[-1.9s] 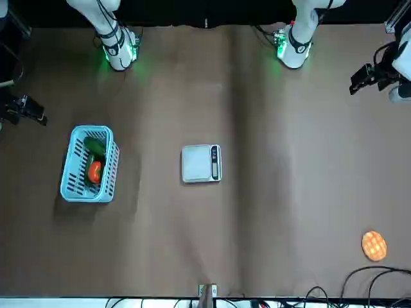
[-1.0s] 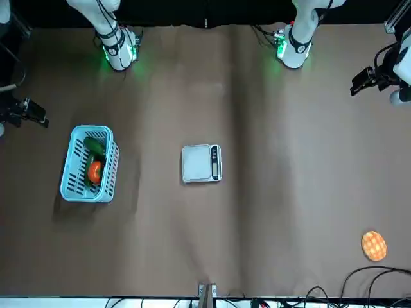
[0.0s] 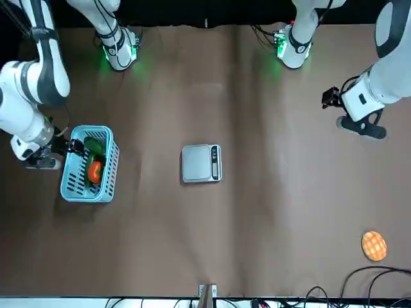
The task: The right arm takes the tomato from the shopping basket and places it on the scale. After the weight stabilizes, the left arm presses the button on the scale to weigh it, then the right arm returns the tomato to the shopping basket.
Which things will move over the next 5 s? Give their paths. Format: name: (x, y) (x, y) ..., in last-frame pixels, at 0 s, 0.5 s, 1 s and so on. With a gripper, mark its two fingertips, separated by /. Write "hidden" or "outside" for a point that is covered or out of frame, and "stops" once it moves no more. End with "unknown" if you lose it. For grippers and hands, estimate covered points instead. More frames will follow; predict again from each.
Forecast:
red tomato: (96, 172) (96, 172) (96, 172) (96, 172) (96, 172) (97, 173) (90, 169) (96, 164) (131, 155) (167, 153) (187, 158)
left gripper: (85, 150)/(83, 156) (95, 155)/(92, 161) (105, 160)/(100, 166) (104, 161)/(97, 166) (103, 163)/(96, 168) (104, 163)/(97, 168) (96, 159)/(91, 163) (102, 153)/(97, 158) (136, 144)/(131, 149) (172, 143)/(167, 148) (191, 148)/(186, 153)
right gripper: (322, 102)/(323, 108) (316, 104)/(317, 109) (310, 107)/(311, 110) (307, 124)/(309, 127) (295, 132)/(297, 135) (281, 134)/(283, 138) (276, 135)/(278, 139) (275, 136)/(277, 139) (276, 137)/(278, 140) (274, 138)/(275, 142) (264, 143)/(266, 146)

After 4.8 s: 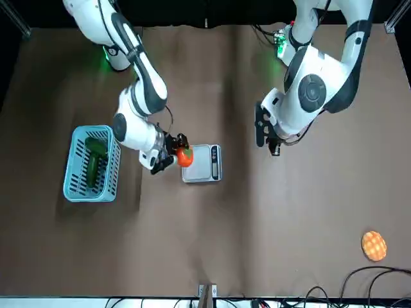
red tomato: (184, 157) (191, 160) (191, 162) (190, 163) (188, 164) stops
left gripper: (188, 147)/(184, 152) (195, 151)/(190, 155) (195, 153)/(191, 157) (194, 154)/(190, 159) (193, 155)/(188, 159) (191, 156)/(187, 161) (187, 160)/(183, 164) (159, 164)/(157, 169) (118, 159)/(118, 164) (93, 142)/(92, 148) (68, 125)/(67, 132)
right gripper: (270, 141)/(272, 144) (256, 147)/(258, 150) (253, 149)/(255, 152) (252, 150)/(254, 152) (250, 149)/(252, 152) (246, 149)/(248, 151) (241, 148)/(242, 151) (231, 147)/(232, 150) (223, 148)/(225, 150) (219, 150)/(221, 152) (215, 152)/(217, 154)

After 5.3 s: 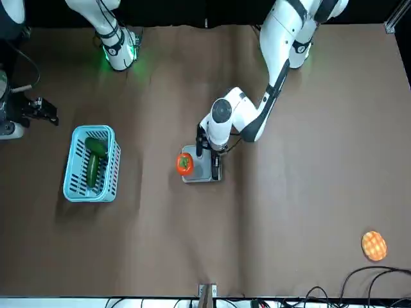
left gripper: (58, 119)/(57, 126) (59, 119)/(58, 126) (58, 119)/(57, 126) (59, 119)/(58, 126) (59, 119)/(58, 126) (59, 119)/(58, 126) (60, 119)/(59, 126) (70, 119)/(69, 126) (97, 129)/(94, 137) (131, 144)/(125, 153) (163, 158)/(155, 168)
right gripper: (214, 153)/(216, 155) (213, 154)/(215, 155) (213, 154)/(215, 155) (213, 154)/(215, 155) (213, 154)/(215, 155) (213, 154)/(215, 155) (214, 155)/(216, 156) (224, 154)/(226, 155) (251, 148)/(253, 150) (283, 140)/(285, 143) (315, 130)/(317, 135)

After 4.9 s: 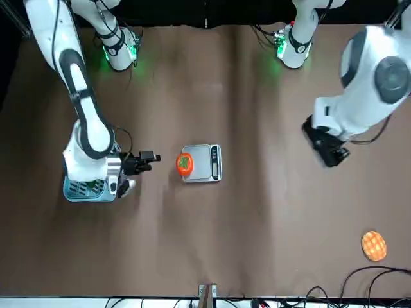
red tomato: (184, 164) (184, 164) (184, 164) (184, 164) (185, 164) (183, 165) (159, 164) (115, 162) (91, 163) (92, 166) (92, 169)
left gripper: (161, 157)/(152, 167) (180, 161)/(172, 171) (184, 162)/(176, 171) (184, 162)/(178, 170) (185, 163)/(180, 169) (183, 164)/(178, 170) (159, 163)/(154, 169) (117, 159)/(112, 167) (94, 159)/(89, 164) (96, 162)/(91, 167) (99, 166)/(93, 170)
right gripper: (311, 133)/(313, 137) (337, 108)/(337, 121) (340, 104)/(340, 111) (339, 102)/(339, 109) (347, 94)/(348, 102) (355, 82)/(356, 89) (350, 86)/(352, 92) (351, 90)/(353, 97) (350, 93)/(352, 100) (348, 96)/(350, 103) (345, 99)/(347, 106)

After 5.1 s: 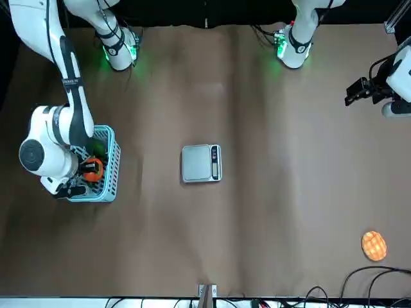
left gripper: (99, 166)/(94, 171) (101, 167)/(96, 171) (103, 166)/(96, 171) (97, 164)/(91, 169) (77, 145)/(74, 151) (59, 128)/(58, 135) (49, 118)/(48, 125) (49, 113)/(48, 120) (51, 112)/(50, 119) (50, 113)/(49, 120) (48, 112)/(47, 120)

